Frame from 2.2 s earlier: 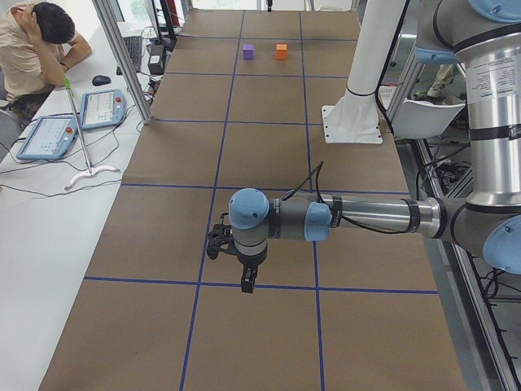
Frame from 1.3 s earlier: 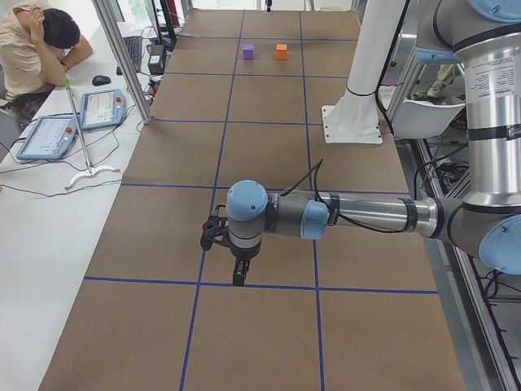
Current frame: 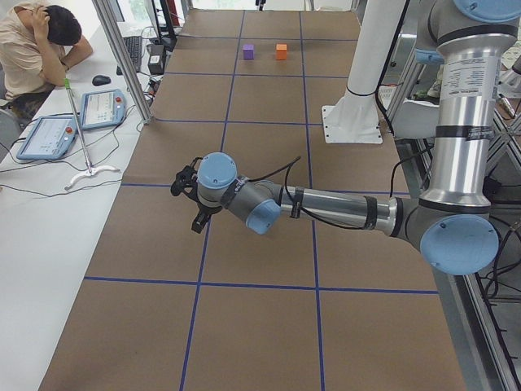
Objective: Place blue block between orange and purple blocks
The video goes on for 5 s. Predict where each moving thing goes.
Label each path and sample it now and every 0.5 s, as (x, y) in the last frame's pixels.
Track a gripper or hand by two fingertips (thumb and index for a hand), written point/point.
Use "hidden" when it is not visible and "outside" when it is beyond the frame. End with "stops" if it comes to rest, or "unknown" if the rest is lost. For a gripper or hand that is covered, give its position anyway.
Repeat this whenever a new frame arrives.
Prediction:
blue block: hidden hidden (256, 216) (256, 214) (256, 212) (256, 209) (253, 176) (250, 141) (248, 116) (251, 118) (252, 118)
left gripper: (195, 232)/(201, 223) (215, 227)/(221, 218) (234, 222)/(240, 214) (244, 220)/(250, 211) (248, 218)/(254, 209) (253, 216)/(258, 207) (252, 181)/(255, 173) (250, 145)/(251, 138) (250, 118)/(249, 113) (251, 118)/(251, 113) (219, 133)/(222, 130)
right gripper: (261, 11)/(260, 9) (260, 11)/(259, 9) (258, 11)/(258, 9) (257, 11)/(257, 9) (258, 11)/(258, 9) (258, 11)/(258, 9) (258, 12)/(258, 9) (259, 12)/(259, 10) (259, 12)/(259, 10) (259, 12)/(259, 10) (252, 28)/(253, 26)
hand on the left: (47, 20)/(43, 7) (39, 20)/(32, 10) (31, 20)/(21, 14) (26, 20)/(16, 14) (24, 20)/(14, 14) (22, 20)/(12, 14) (21, 20)/(12, 14) (21, 21)/(13, 13) (21, 21)/(13, 13) (21, 21)/(14, 14) (23, 24)/(17, 16)

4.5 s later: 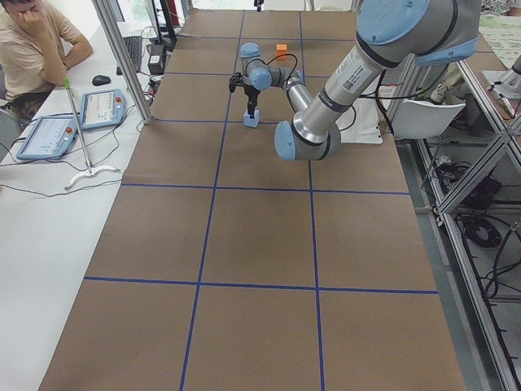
blue block: (252, 118) (252, 118) (252, 118) (252, 118) (252, 118) (252, 118) (252, 118) (252, 118) (251, 109) (251, 92) (253, 69)
left gripper: (252, 118)/(252, 113) (216, 134)/(219, 132) (180, 150)/(187, 150) (155, 187)/(164, 187) (164, 256)/(172, 253) (192, 290)/(199, 286) (212, 315)/(218, 310) stops
right gripper: (259, 12)/(259, 10) (252, 30)/(252, 27) (245, 47)/(246, 44) (244, 68)/(244, 64) (252, 90)/(252, 86) (252, 104)/(252, 100) (252, 115)/(252, 110) (252, 120)/(252, 115) (252, 113)/(252, 108) (252, 95)/(253, 91) (255, 71)/(255, 66)
hand on the left: (21, 21)/(14, 14) (23, 24)/(17, 16) (25, 27)/(20, 18) (27, 29)/(23, 20) stops

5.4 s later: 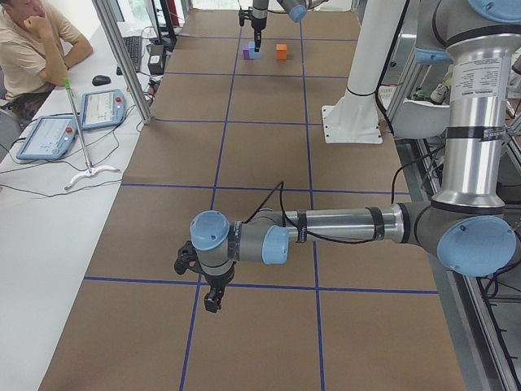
right gripper: (256, 52)/(256, 48) (261, 47)/(261, 43) (263, 46)/(263, 43) (264, 47)/(264, 44) (265, 49)/(265, 46) (265, 50)/(265, 47) (263, 49)/(263, 46) (261, 47)/(261, 44) (263, 36)/(263, 33) (268, 20)/(268, 17) (272, 8)/(272, 5)
hand on the left: (29, 28)/(24, 20) (23, 29)/(18, 22) (20, 29)/(14, 22) (17, 29)/(11, 22) (15, 29)/(9, 22) (12, 31)/(7, 24) (14, 30)/(9, 22) (16, 29)/(11, 21) (18, 29)/(13, 21) stops
hand on the right: outside (57, 55)/(60, 51) (57, 56)/(61, 55) (57, 59)/(62, 60) (57, 61)/(63, 66) outside outside outside outside outside (63, 37)/(68, 40)

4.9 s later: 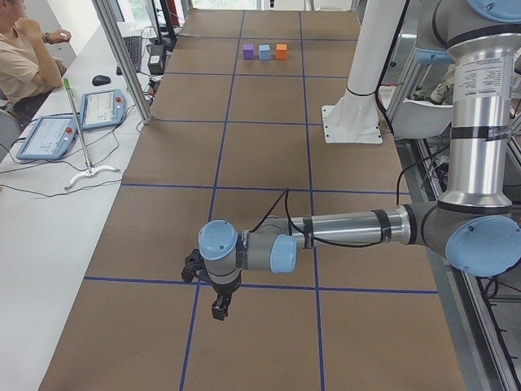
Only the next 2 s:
hand on the left: (20, 29)/(15, 22) (24, 29)/(20, 22) (34, 31)/(32, 26) (58, 40)/(61, 40) (74, 46)/(81, 50)
hand on the right: (63, 37)/(68, 40) (63, 37)/(68, 39) (64, 39)/(69, 42) (69, 46)/(73, 50) (72, 51)/(77, 55)

